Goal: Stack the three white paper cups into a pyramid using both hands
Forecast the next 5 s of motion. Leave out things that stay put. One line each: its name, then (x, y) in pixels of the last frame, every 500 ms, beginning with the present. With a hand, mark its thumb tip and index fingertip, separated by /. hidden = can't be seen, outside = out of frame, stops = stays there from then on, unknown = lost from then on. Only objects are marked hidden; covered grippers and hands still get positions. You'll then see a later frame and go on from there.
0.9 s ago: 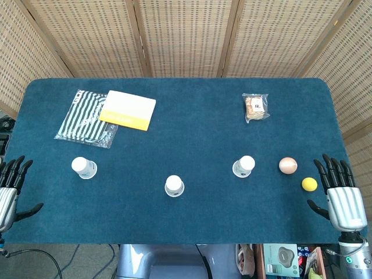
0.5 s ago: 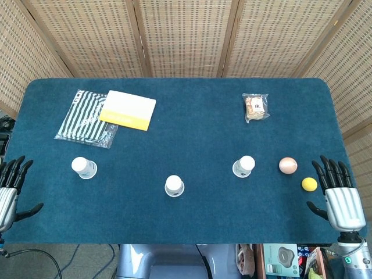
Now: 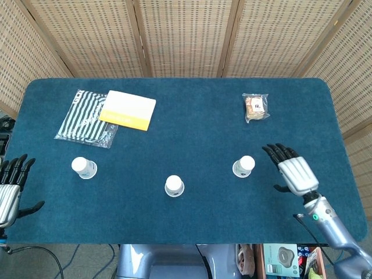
white paper cup: (244, 167) (244, 167) (244, 165) (227, 160) (170, 166) (151, 179) (152, 184) stops
left robot hand: (44, 202)/(34, 159) (42, 201)/(33, 158) (42, 201)/(34, 158) (44, 201)/(35, 158) (41, 199)/(32, 157) (40, 199)/(30, 156) (40, 199)/(31, 156) (42, 199)/(33, 156) (41, 199)/(33, 156) (48, 194)/(43, 152) (67, 186)/(67, 146)
right robot hand: (274, 186)/(263, 148) (247, 181)/(234, 148) (244, 170)/(238, 154) (228, 166)/(222, 150) (174, 173)/(160, 157) (151, 185)/(137, 170) (150, 187)/(137, 173) (152, 186)/(139, 174) (174, 169)/(156, 154) (238, 154)/(217, 117) (275, 181)/(268, 142)

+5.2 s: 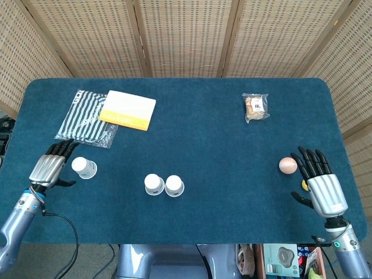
white paper cup: (84, 167) (84, 167) (85, 166) (92, 159) (143, 166) (168, 181) (165, 180) stops
left robot hand: (75, 182)/(78, 144) (82, 180)/(86, 148) (84, 172)/(88, 152) (90, 166)/(93, 145) (137, 174)/(149, 155) (163, 188)/(178, 170) (161, 187)/(175, 169) (159, 188)/(175, 164) (156, 188)/(175, 159) (96, 178)/(98, 139) (52, 196)/(45, 158)
right robot hand: (292, 194)/(292, 154) (295, 193)/(295, 155) (294, 193)/(295, 154) (295, 192)/(298, 153) (298, 191)/(301, 152) (300, 189)/(305, 151) (301, 188)/(307, 149) (301, 188)/(307, 149) (301, 188)/(307, 149) (302, 189)/(308, 150) (305, 188)/(313, 149)

